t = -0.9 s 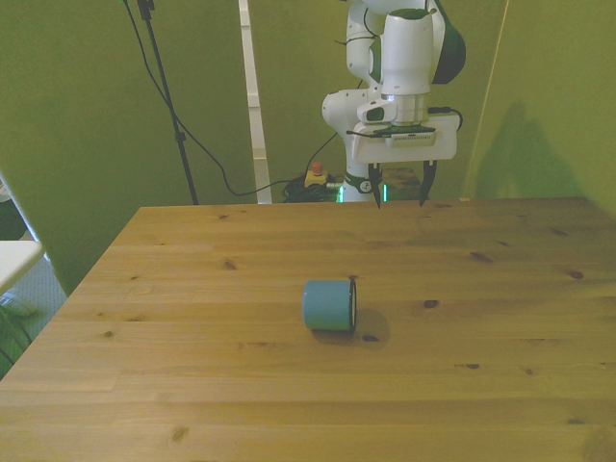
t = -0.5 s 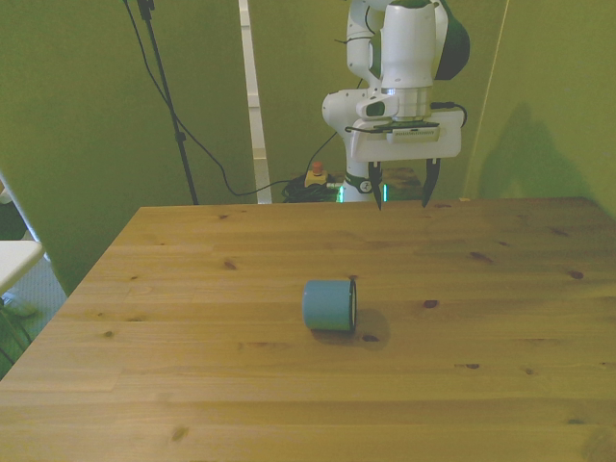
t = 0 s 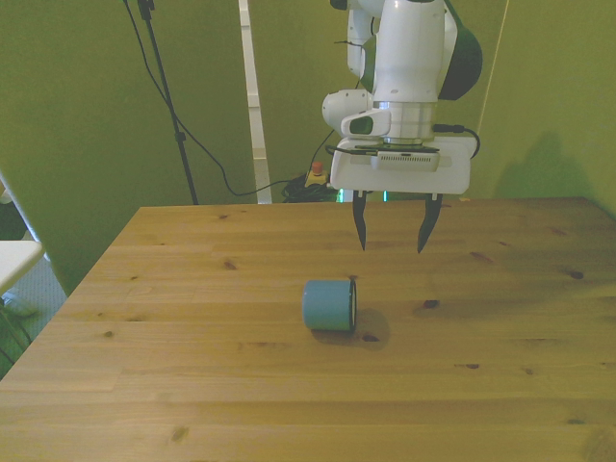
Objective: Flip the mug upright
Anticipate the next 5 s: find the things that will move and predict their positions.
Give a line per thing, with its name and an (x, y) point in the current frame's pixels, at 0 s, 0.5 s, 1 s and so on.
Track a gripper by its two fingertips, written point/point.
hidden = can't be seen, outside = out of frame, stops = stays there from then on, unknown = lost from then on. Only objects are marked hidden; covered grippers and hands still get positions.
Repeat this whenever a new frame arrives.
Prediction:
blue enamel mug: (329, 305) (329, 305) (329, 305) (329, 305) (327, 305) (323, 305) (319, 305) (321, 298) (327, 287) (351, 284) (402, 295)
gripper: (361, 236)/(410, 238) (349, 269)/(399, 282) (344, 266)/(389, 291) (327, 260)/(364, 294) (311, 260)/(344, 297) (305, 264)/(336, 301) (305, 268)/(331, 298) (303, 277)/(318, 296) (309, 284)/(310, 286) (324, 240)/(324, 240) (364, 290)/(364, 290)

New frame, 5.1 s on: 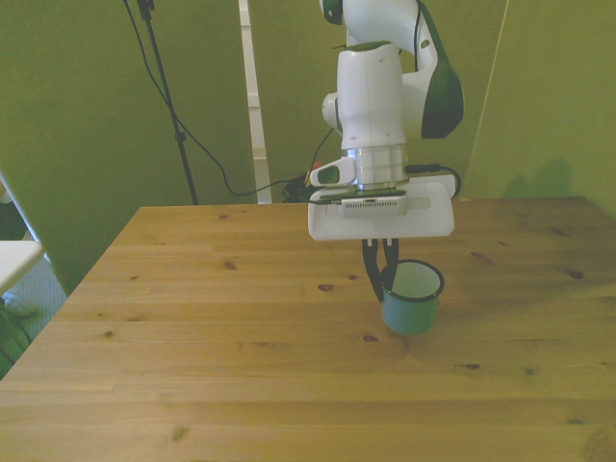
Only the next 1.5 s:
blue enamel mug: (412, 297) (406, 321) stops
gripper: (377, 295)/(377, 295) (377, 321)/(377, 321) (377, 324)/(377, 324) (375, 292)/(395, 292)

